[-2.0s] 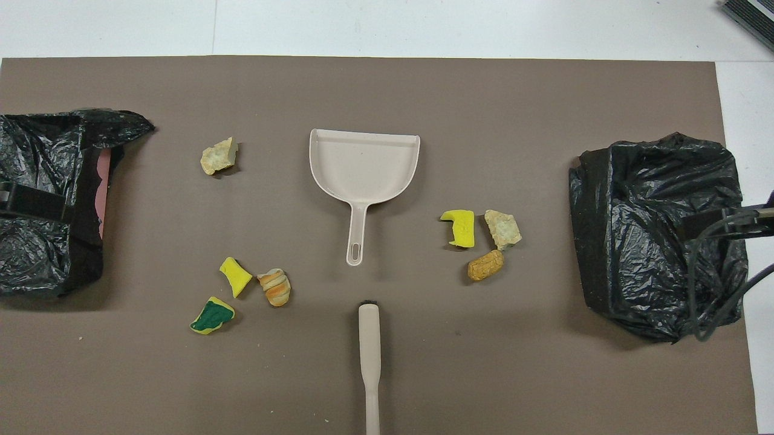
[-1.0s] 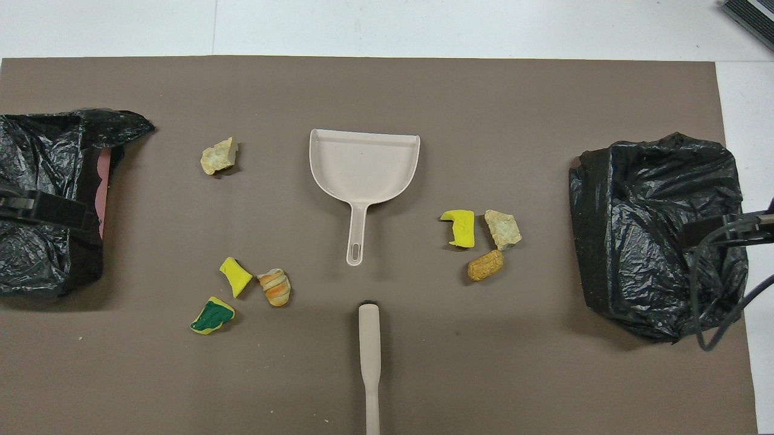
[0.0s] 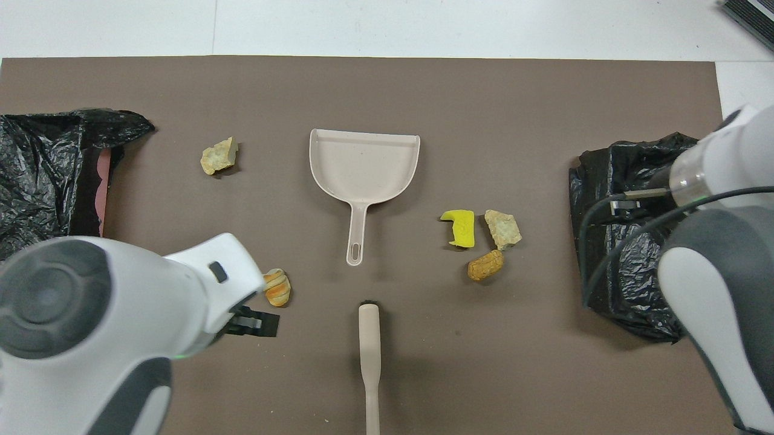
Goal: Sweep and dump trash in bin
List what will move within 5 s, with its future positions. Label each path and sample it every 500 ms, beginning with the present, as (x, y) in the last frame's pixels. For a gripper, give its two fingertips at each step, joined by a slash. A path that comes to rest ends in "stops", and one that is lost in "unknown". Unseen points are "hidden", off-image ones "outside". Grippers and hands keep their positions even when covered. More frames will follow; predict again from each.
beige dustpan: (363, 175) (363, 175) (363, 175) (363, 175) (361, 176) (355, 176) (349, 183) (350, 231) (351, 266) (347, 275) (352, 284)
beige hand brush: (370, 369) (370, 369) (370, 369) (367, 368) (343, 357) (283, 318) (220, 255) (177, 178) (173, 159) (186, 176) (259, 247)
pointed croissant piece: (219, 156) (219, 156) (219, 156) (219, 156) (219, 156) (219, 156) (219, 156) (219, 156) (223, 160) (233, 167) (269, 214)
robot's left gripper: (318, 351)/(263, 342) (374, 399)/(325, 392) (389, 413)/(344, 410) (373, 413)/(360, 412) (341, 411)/(328, 409) (237, 336)/(224, 330) (170, 231)/(158, 224) (149, 185)/(138, 177) (151, 190)/(141, 182) (191, 233)/(184, 224) (253, 295)/(245, 286)
robot's right gripper: (585, 209)/(531, 210) (475, 206)/(427, 200) (402, 214)/(356, 208) (378, 222)/(334, 219) (367, 222)/(345, 222) (367, 221)/(351, 223) (407, 241)/(396, 253) (421, 254)/(416, 269) (409, 277)/(406, 292) (417, 286)/(413, 302) (421, 292)/(418, 307)

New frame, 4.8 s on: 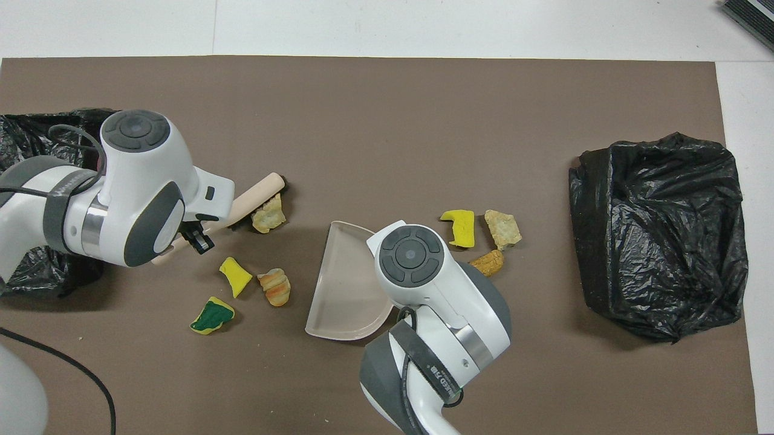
beige hand brush: (223, 216) (302, 282) (257, 270) (235, 269) (237, 278) (284, 308) (228, 326) (177, 341) (191, 334) (215, 327) (271, 325)
pointed croissant piece: (269, 214) hidden (299, 253) (299, 253) (307, 255) (335, 265) (346, 269) (342, 271) (341, 272) (341, 272) (353, 275)
yellow sponge wedge: (235, 275) hidden (235, 275) (235, 278) (236, 279) hidden (324, 314) (319, 316) (318, 317) (318, 317) (329, 317)
rounded striped croissant piece: (275, 286) hidden (275, 286) (275, 286) (275, 286) hidden (358, 323) stops
green and yellow sponge piece: (213, 315) hidden (213, 315) (213, 315) (213, 315) hidden hidden (213, 315) (228, 310) (248, 301) (302, 298)
robot's left gripper: (216, 264)/(209, 255) (280, 314)/(270, 305) (217, 301)/(204, 298) (215, 300)/(202, 300) (266, 326)/(254, 323) (307, 346)/(294, 343) (232, 357)/(217, 358) (181, 372)/(166, 377) (194, 367)/(181, 372) (273, 355)/(260, 356) (314, 362)/(301, 361)

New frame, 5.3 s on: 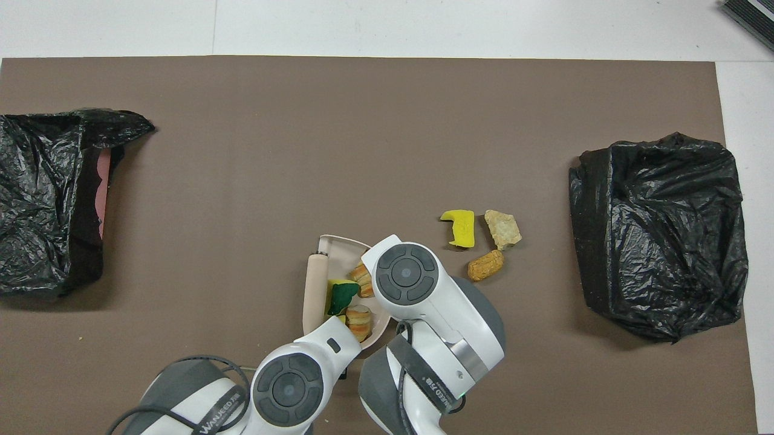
beige dustpan: (346, 295) (346, 295) (385, 266) (520, 243) (692, 241) (721, 250) (711, 250) (714, 252) (657, 255) (498, 225) (382, 210)
beige hand brush: (312, 324) (280, 319) (277, 321) (301, 350) (336, 389) stops
pointed croissant piece: (363, 278) (364, 278) (400, 247) (530, 226) (696, 220) (708, 224) (659, 228) (645, 234) hidden hidden (647, 233)
yellow sponge wedge: (337, 317) (333, 331) (360, 303) (485, 284) (652, 284) (675, 295) (643, 295) (637, 294) hidden hidden (635, 294)
rounded striped croissant piece: (358, 323) (357, 325) (387, 299) (514, 279) (683, 277) (707, 284) (673, 287) (664, 288) hidden hidden (665, 284)
green and yellow sponge piece: (342, 296) (337, 295) (368, 265) (496, 242) (660, 241) (678, 252) (637, 256) (631, 257) (630, 256) hidden (630, 256)
robot's left gripper: (315, 363)/(302, 362) (286, 355)/(272, 356) (283, 358)/(268, 359) (325, 407)/(312, 407) outside outside outside (339, 378)/(288, 378) (216, 260)/(157, 258) (104, 213)/(31, 203) (97, 199)/(26, 186)
robot's right gripper: (415, 297)/(413, 312) (416, 297)/(414, 312) (470, 266)/(466, 282) (649, 250)/(644, 268) outside outside outside outside (733, 284)/(720, 303) (534, 286)/(515, 292) (393, 262)/(375, 264)

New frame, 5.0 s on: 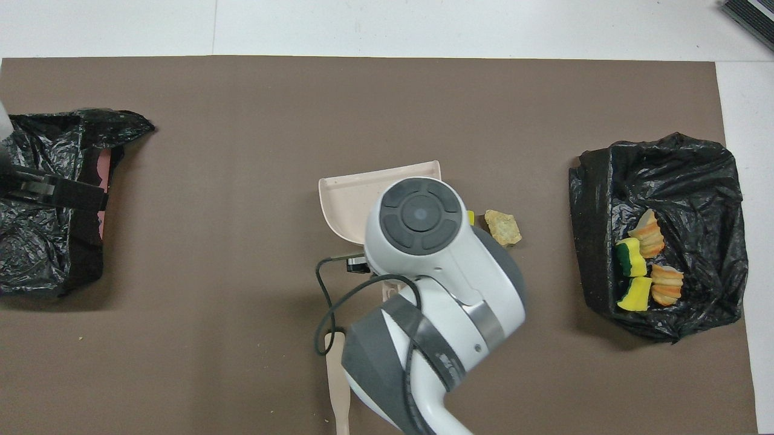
beige dustpan: (383, 210) (346, 204) (321, 185) (321, 185) (321, 185) (321, 185) (321, 185) (321, 185) (327, 184) (330, 185) (343, 207)
beige hand brush: (340, 390) (340, 390) (340, 390) (340, 390) (340, 390) (340, 390) (340, 390) (339, 390) (333, 391) (410, 349) (503, 276)
robot's left gripper: (98, 199)/(26, 186) (89, 198)/(17, 186) (89, 199)/(17, 188) (96, 200)/(25, 188) (152, 186)/(86, 176) (276, 185)/(223, 181) (332, 214)/(287, 212) (335, 234)/(302, 232) (323, 233)/(308, 230) (293, 234)/(280, 225) (285, 239)/(278, 225)
robot's right gripper: (396, 263)/(378, 265) (337, 237)/(321, 238) (330, 228)/(315, 228) (340, 232)/(301, 232) (356, 315)/(303, 324) (360, 414)/(310, 429) outside outside outside (435, 416)/(419, 419) (549, 297)/(534, 301)

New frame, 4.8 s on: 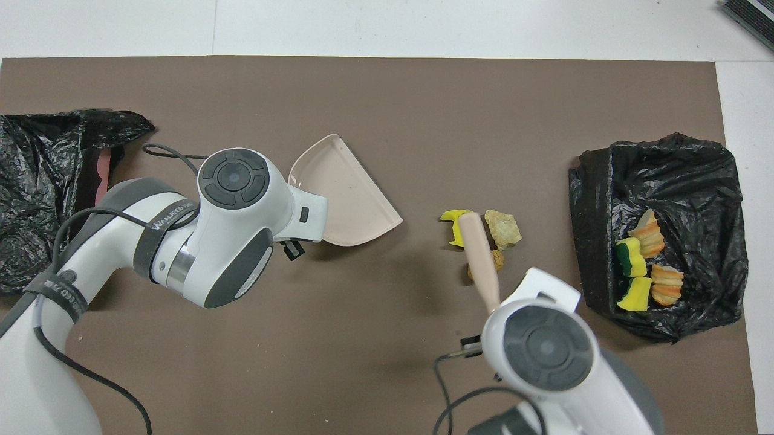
beige dustpan: (336, 197) (358, 229) (369, 247) (372, 259) (370, 265) (369, 268) (370, 272) (365, 278) (358, 278) (325, 265) (187, 227)
beige hand brush: (489, 289) (534, 248) (513, 251) (450, 264) (422, 278) (463, 291) (497, 297) (406, 324) (405, 326) (402, 342) (379, 376)
L-shaped yellow sponge piece: (460, 227) (460, 227) (447, 232) (400, 243) (356, 250) (352, 254) (353, 257) (349, 261) (343, 259) (307, 246) (165, 209)
pale croissant piece: (502, 228) (502, 228) (480, 232) (424, 244) (377, 253) (373, 256) (372, 260) (370, 263) (363, 262) (328, 251) (191, 214)
golden brown nugget: (485, 265) (485, 265) (479, 271) hidden hidden (441, 280) (435, 282) (360, 307) (350, 304) (313, 292) (176, 258)
robot's left gripper: (285, 236)/(276, 223) (297, 256)/(292, 240) (310, 272)/(307, 256) (313, 284)/(309, 268) (308, 285)/(306, 269) (308, 284)/(307, 269) (306, 291)/(305, 275) (304, 292)/(303, 276) (279, 278)/(279, 262) (195, 249)/(195, 232) (56, 242)/(53, 224)
robot's right gripper: (510, 334)/(495, 337) (561, 276)/(547, 280) (539, 286)/(526, 289) (453, 301)/(441, 305) (421, 318)/(408, 321) (504, 339)/(490, 342) (488, 352)/(475, 354) (415, 371)/(402, 372) (419, 388)/(405, 389) outside (391, 429)/(378, 430)

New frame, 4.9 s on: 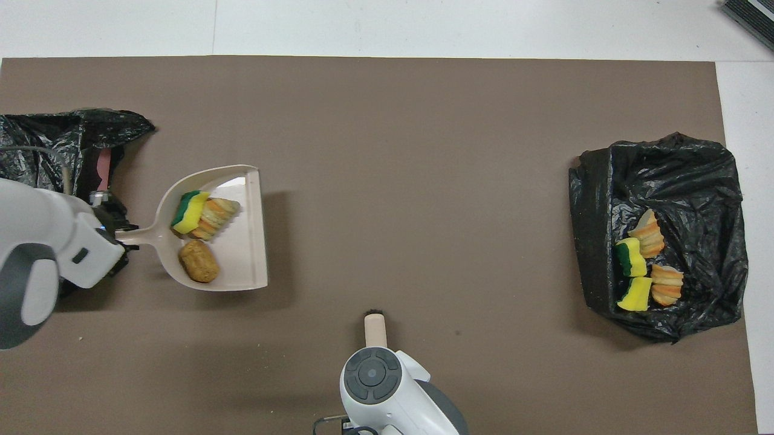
beige dustpan: (212, 230) (75, 213) (8, 208) (4, 208) (4, 180) (1, 164) (107, 176) (173, 178) (277, 173) (352, 175) (373, 170)
L-shaped yellow sponge piece: (190, 211) (52, 198) hidden hidden (2, 179) (21, 177) hidden hidden (21, 176) stops
pale croissant piece: (215, 216) (81, 202) hidden (2, 195) (13, 200) (24, 219) (24, 220) hidden (24, 220) stops
golden brown nugget: (198, 260) (74, 249) hidden hidden (25, 248) (35, 249) (35, 249) hidden (35, 249) stops
robot's left gripper: (82, 243)/(80, 226) outside outside outside outside outside outside (177, 226)/(162, 215) (318, 226)/(302, 223) (369, 226)/(354, 227) (385, 220)/(369, 221)
robot's right gripper: (392, 430)/(378, 431) (392, 424)/(378, 425) (400, 413)/(365, 414) (405, 351)/(359, 351) (480, 250)/(432, 248) (605, 202)/(550, 202) (734, 219)/(669, 223) (738, 223)/(672, 228) (761, 243)/(691, 248) stops

